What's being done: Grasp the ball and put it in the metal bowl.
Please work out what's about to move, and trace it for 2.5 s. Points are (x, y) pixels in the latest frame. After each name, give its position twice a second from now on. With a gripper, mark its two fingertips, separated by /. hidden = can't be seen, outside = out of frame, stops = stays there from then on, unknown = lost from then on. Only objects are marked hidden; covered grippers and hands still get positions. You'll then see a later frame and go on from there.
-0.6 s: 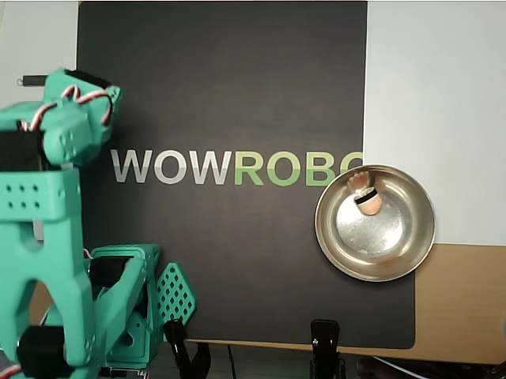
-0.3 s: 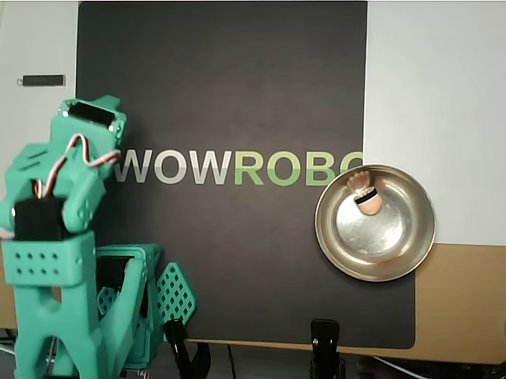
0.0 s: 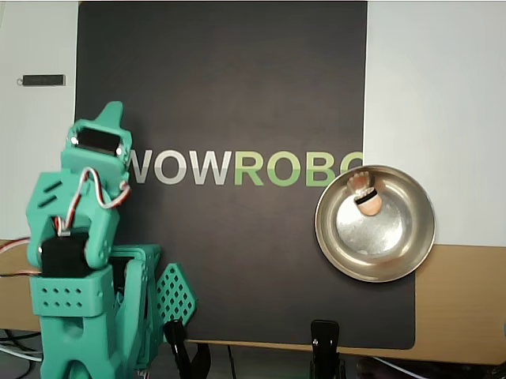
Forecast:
green robot gripper: (119, 102)/(117, 106) (136, 112)/(134, 116) (145, 127)/(142, 131) stops

